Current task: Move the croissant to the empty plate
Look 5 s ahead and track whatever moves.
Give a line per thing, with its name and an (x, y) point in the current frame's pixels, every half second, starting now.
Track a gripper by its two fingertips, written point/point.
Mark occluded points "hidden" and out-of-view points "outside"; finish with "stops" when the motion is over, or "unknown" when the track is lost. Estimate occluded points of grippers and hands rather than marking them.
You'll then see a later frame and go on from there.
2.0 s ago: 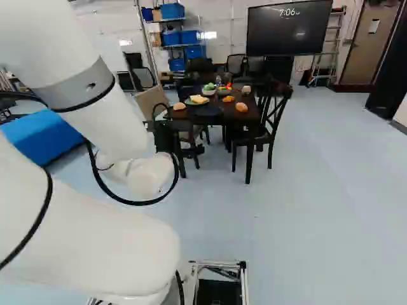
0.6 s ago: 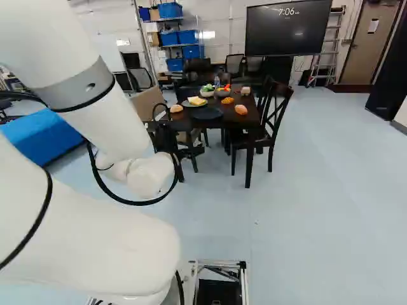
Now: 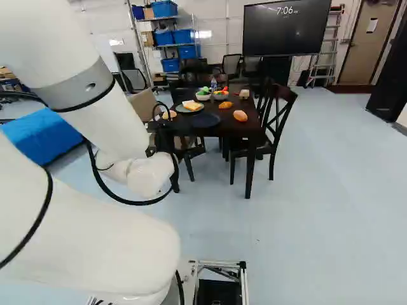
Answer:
golden croissant: (225, 105) (226, 109) (213, 112) (202, 118) (198, 123) (195, 128) (192, 132) (190, 135) stops
black gripper with orange fingertips: (174, 144)/(201, 146) (174, 144)/(201, 146) (174, 144)/(201, 146) (174, 144)/(201, 146) (174, 143)/(201, 146) (174, 143)/(201, 145) (174, 142)/(201, 145) (175, 138)/(201, 141) (176, 129)/(202, 131) (177, 122)/(203, 125) (178, 119)/(204, 122)

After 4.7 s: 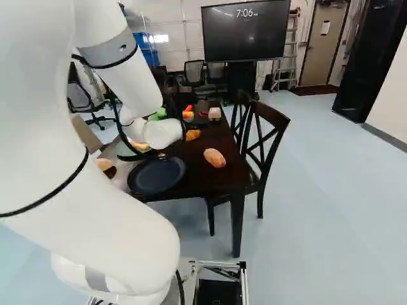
black gripper with orange fingertips: (178, 119)/(203, 123) (179, 118)/(204, 121) (179, 117)/(204, 120) (180, 115)/(204, 118) (179, 118)/(203, 121) (177, 121)/(201, 125) (177, 123)/(200, 128) (178, 124)/(201, 128) (179, 123)/(202, 128) (180, 123)/(202, 129) (182, 126)/(202, 132)

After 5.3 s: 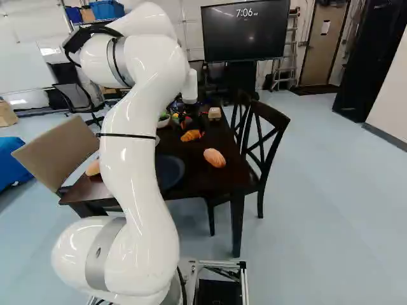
golden croissant: (190, 135) (190, 135) (190, 135) (190, 135) (190, 135) (188, 132) (186, 129) (178, 130) (172, 133) (166, 139) (160, 146)
black gripper with orange fingertips: (182, 129)/(203, 135) (184, 130)/(201, 135) (186, 132)/(198, 135) (187, 132)/(198, 135) (187, 132)/(198, 135) (186, 128)/(196, 131) (183, 125)/(194, 128) (176, 125)/(188, 129) (169, 127)/(182, 132) (163, 132)/(177, 137) (156, 139)/(171, 143)

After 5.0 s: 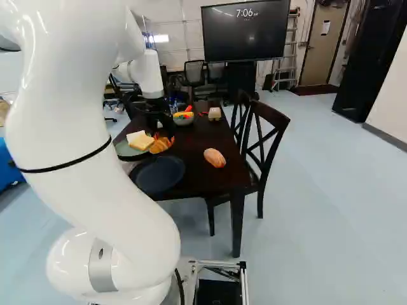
golden croissant: (160, 146) (153, 153) (151, 159) (152, 165) (153, 169) (156, 172) (156, 172) (156, 172) (156, 172) (157, 170) (166, 161)
black gripper with orange fingertips: (156, 139)/(171, 143) (149, 146)/(165, 150) (147, 152)/(163, 156) (148, 158)/(164, 162) (148, 162)/(166, 166) (142, 161)/(170, 165) (141, 156)/(170, 161) (143, 148)/(171, 155) (143, 143)/(172, 151) stops

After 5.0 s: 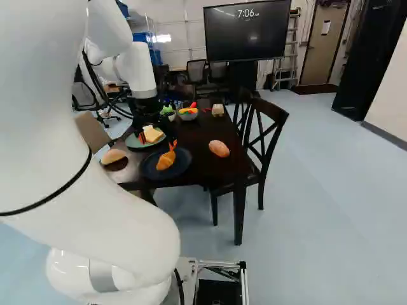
golden croissant: (166, 161) (186, 150) (196, 142) (199, 135) stops
black gripper with orange fingertips: (143, 143)/(172, 151) (143, 143)/(172, 151) (143, 143)/(172, 151) (143, 143)/(172, 151) (143, 143)/(172, 151) (144, 143)/(172, 151) (147, 145)/(175, 152) (151, 146)/(179, 153) (155, 146)/(183, 153) (161, 145)/(189, 151) (167, 143)/(195, 148)

